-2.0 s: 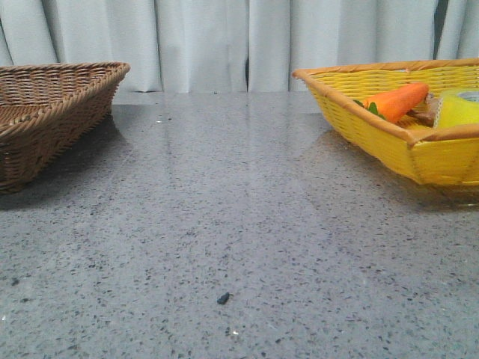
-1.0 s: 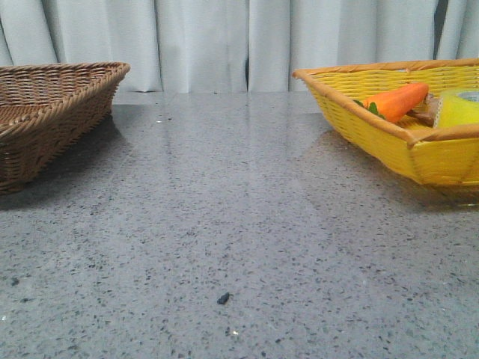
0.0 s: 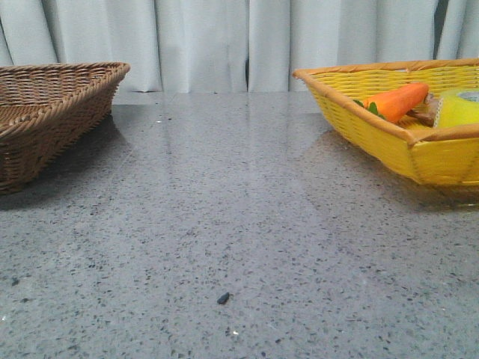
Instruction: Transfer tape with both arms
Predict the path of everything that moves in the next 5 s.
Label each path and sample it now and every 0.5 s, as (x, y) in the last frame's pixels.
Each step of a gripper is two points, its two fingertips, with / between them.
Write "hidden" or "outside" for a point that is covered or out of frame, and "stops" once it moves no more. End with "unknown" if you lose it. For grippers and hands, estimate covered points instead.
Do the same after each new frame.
yellow tape roll: (464, 112) (464, 112) (464, 112) (464, 112) (464, 112) (464, 112) hidden hidden hidden hidden (229, 127)

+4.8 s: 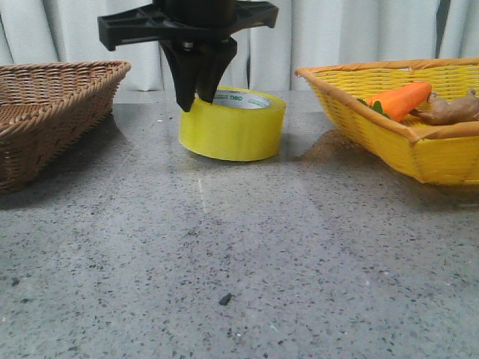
yellow tape roll: (232, 124) (225, 130) (225, 130) (225, 130) (225, 132) (225, 134) hidden hidden (5, 108) stops
left gripper: outside outside outside (171, 105)/(213, 107) (178, 111)/(210, 112) (187, 117)/(206, 120) outside outside outside outside outside

